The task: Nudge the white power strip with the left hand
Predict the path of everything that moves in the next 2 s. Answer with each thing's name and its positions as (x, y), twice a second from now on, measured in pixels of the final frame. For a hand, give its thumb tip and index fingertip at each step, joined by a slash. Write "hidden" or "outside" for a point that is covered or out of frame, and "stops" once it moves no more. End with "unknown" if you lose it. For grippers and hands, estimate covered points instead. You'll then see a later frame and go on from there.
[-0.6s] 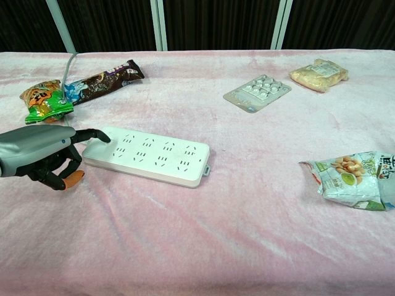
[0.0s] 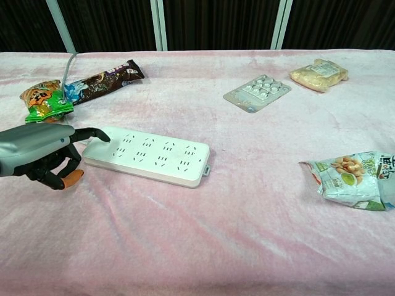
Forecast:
left robot hand: (83, 172)/(109, 140) (81, 171)/(107, 140) (81, 174)/(107, 142) (82, 160)/(106, 123) (81, 138)/(104, 93)

